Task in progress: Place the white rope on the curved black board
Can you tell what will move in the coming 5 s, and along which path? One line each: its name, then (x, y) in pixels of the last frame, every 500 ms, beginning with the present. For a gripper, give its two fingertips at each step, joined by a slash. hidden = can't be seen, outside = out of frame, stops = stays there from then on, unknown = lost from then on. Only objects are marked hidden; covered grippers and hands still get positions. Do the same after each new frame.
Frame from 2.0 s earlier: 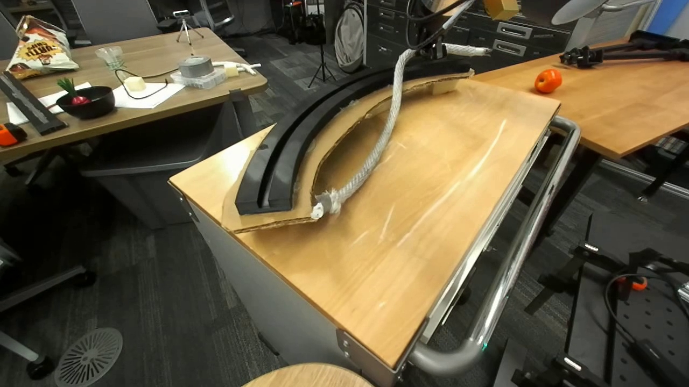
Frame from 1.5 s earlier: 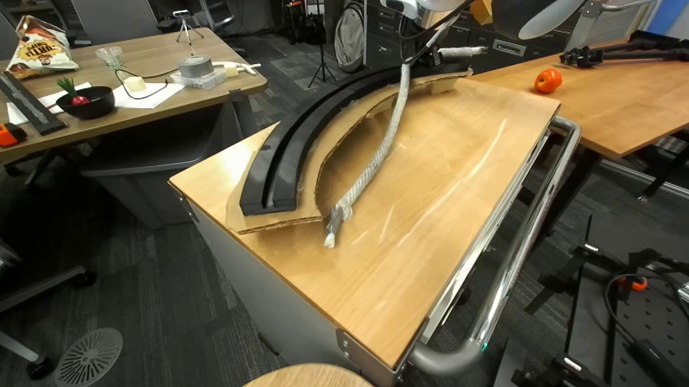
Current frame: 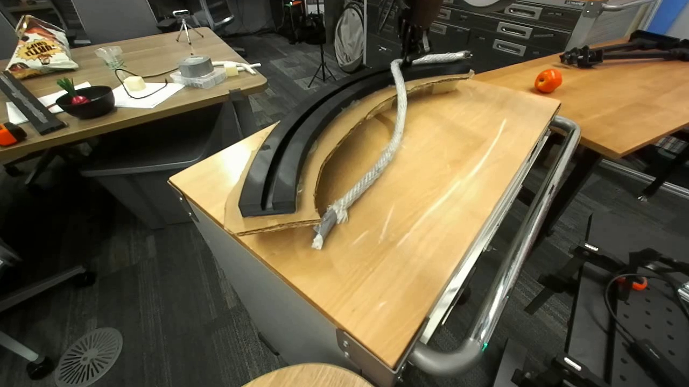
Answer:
gripper: (404, 63)/(406, 66) (404, 45)/(413, 66) (427, 27)/(444, 58) (453, 51)/(479, 79) (447, 63)/(479, 90) (416, 112)/(458, 141) (413, 126)/(456, 156) (403, 137)/(453, 163) (375, 144)/(424, 171) (366, 150)/(415, 176) (352, 151)/(400, 174)

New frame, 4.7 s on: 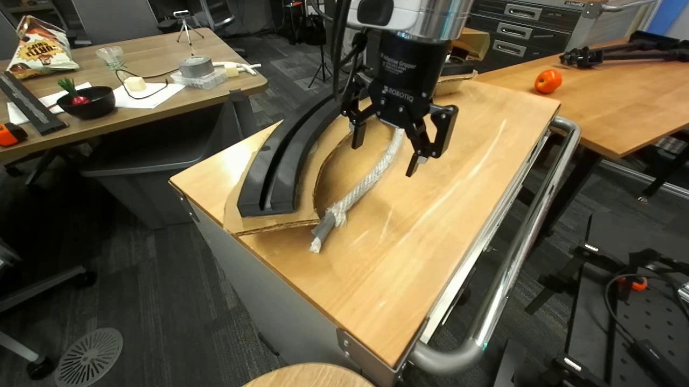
white rope: (401, 125) (401, 125) (401, 125) (401, 125) (398, 125) (385, 119) (373, 113) (366, 97) (362, 84) (364, 80) (363, 74)
gripper: (358, 148)/(408, 173) (352, 155)/(399, 176) (353, 169)/(395, 187) (364, 178)/(385, 187) (372, 179)/(378, 181) (354, 149)/(359, 151) (342, 114)/(348, 117) (337, 91)/(343, 95) (327, 62)/(334, 67) (346, 56)/(353, 59) (341, 11)/(347, 15)

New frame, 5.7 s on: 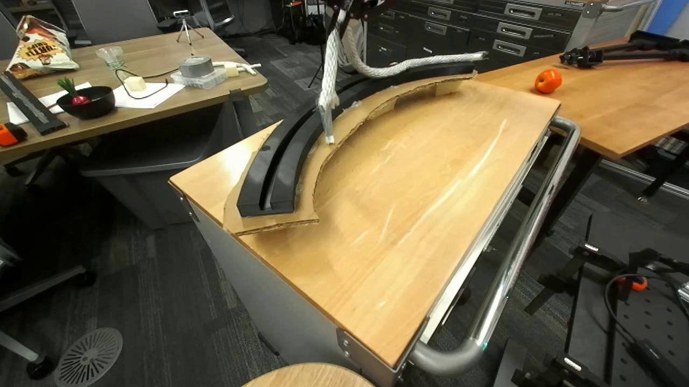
white rope: (362, 66) (351, 67) (348, 72) (346, 78) (345, 83) (357, 81) (348, 84) (337, 93) (340, 101) stops
gripper: (331, 32)/(338, 35) (310, 48)/(316, 51) (300, 57)/(306, 60) (299, 67)/(305, 71) (301, 88)/(307, 91) (319, 97)/(324, 100) (306, 97)/(311, 100) (294, 113)/(299, 116) (294, 128)/(300, 131) (283, 120)/(303, 128) (277, 107)/(289, 112)

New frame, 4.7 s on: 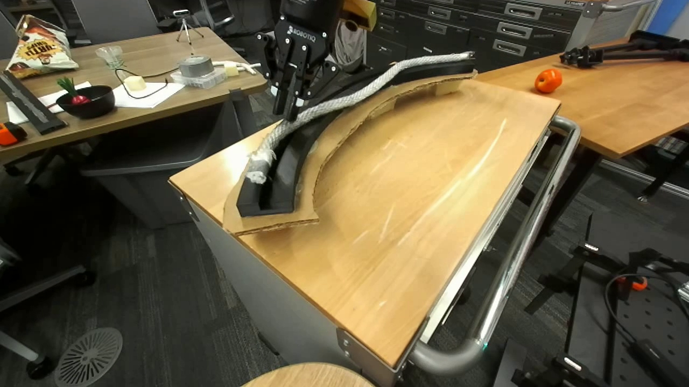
gripper: (277, 114)/(291, 120) (276, 94)/(298, 105) (314, 34)/(358, 54) (335, 33)/(377, 53) (346, 51)/(382, 71) (349, 69)/(376, 88) (350, 91)/(369, 105) (353, 95)/(356, 98) (352, 95)/(356, 98) (351, 88)/(354, 91) (343, 81)/(347, 84)

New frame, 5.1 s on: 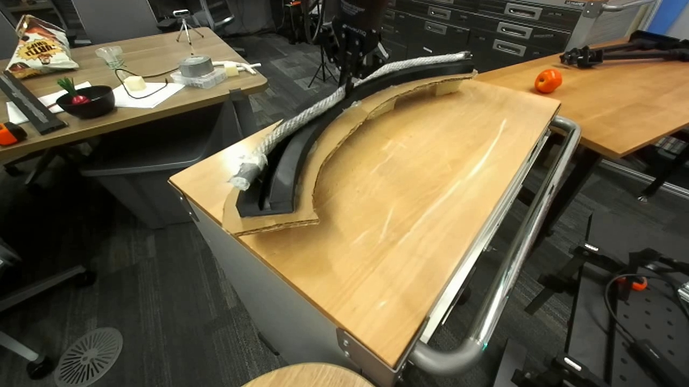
gripper: (343, 88)/(347, 91) (339, 92)/(343, 95) (345, 87)/(349, 89) (343, 88)/(347, 91) (331, 78)/(353, 91) (310, 78)/(362, 95) (285, 74)/(343, 89) (328, 67)/(359, 80) (316, 81)/(331, 87) (270, 94)/(317, 110) (253, 110)/(307, 126)

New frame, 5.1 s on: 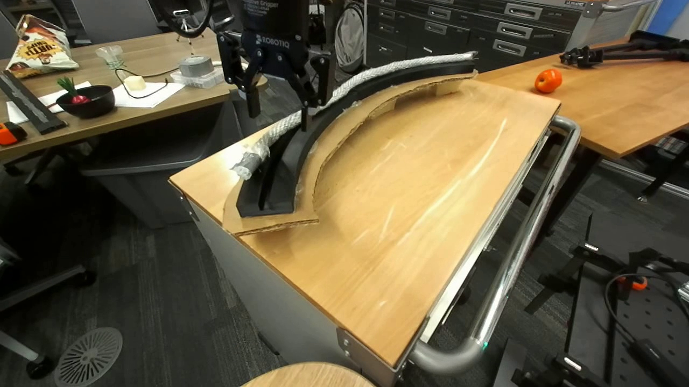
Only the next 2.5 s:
gripper: (256, 116)/(304, 129) (271, 136)/(291, 140) (278, 140)/(285, 141) (264, 152)/(271, 153) (278, 152)/(285, 152) (269, 142)/(299, 141)

